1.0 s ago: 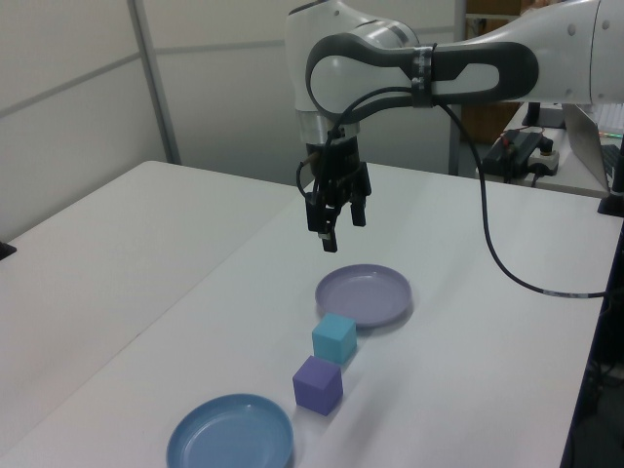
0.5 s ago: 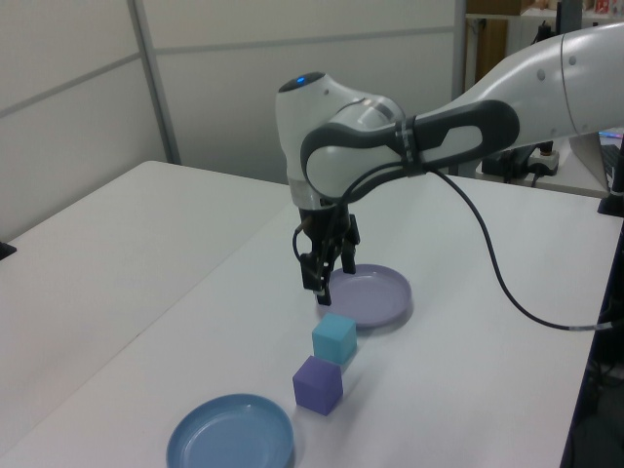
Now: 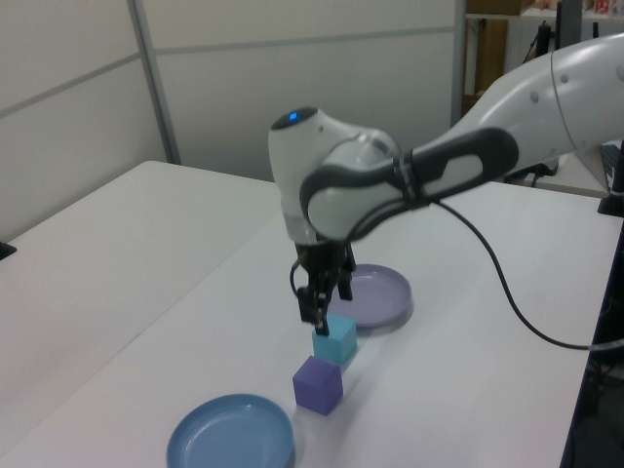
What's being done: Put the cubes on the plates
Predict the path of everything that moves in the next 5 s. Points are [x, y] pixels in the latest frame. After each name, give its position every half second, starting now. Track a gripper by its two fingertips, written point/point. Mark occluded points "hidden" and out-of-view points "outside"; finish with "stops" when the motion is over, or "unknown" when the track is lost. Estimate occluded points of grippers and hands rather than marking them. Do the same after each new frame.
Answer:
purple cube: [318, 385] [318, 385] [315, 378] [308, 363] [334, 301] [375, 266] [372, 280] [365, 283] stops
gripper: [346, 299]/[324, 331] [338, 338]/[310, 373] [336, 365]/[309, 402] [327, 368]/[308, 392] [342, 285]/[320, 302] [398, 255]/[375, 268] [389, 264]/[365, 278] [382, 255]/[350, 275] [358, 264]/[330, 292] [351, 300]/[326, 332] [351, 314]/[327, 346]

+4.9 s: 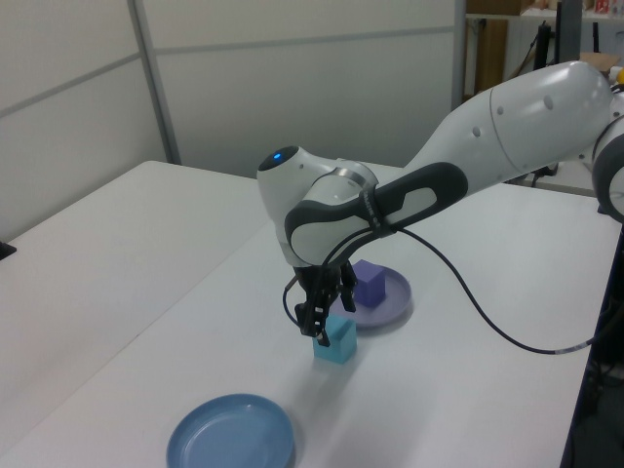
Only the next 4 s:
light blue cube: [334, 338] [334, 339] [333, 337] [304, 335] [266, 385] [253, 435] stops
gripper: [351, 310]/[327, 342] [352, 317]/[328, 348] [349, 329]/[333, 351] [320, 327]/[301, 349] [284, 371]/[261, 398] [272, 400]/[240, 438] [274, 370]/[238, 411] [341, 251]/[309, 281] [372, 211]/[341, 236]

